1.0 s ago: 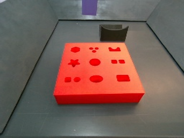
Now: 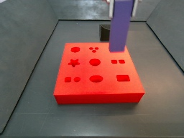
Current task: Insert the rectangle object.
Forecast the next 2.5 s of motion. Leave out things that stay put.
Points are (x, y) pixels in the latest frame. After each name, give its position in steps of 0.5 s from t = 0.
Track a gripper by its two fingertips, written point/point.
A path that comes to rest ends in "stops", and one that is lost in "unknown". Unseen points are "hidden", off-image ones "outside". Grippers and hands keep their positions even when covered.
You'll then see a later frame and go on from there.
purple rectangular block: (120, 24) (126, 37) (132, 50) (136, 61) (131, 63) (129, 65)
robot gripper: (112, 18)/(133, 16) (118, 32)/(138, 31) (124, 47)/(144, 46) (129, 59)/(147, 58) (125, 61)/(143, 61) (123, 63)/(140, 62)

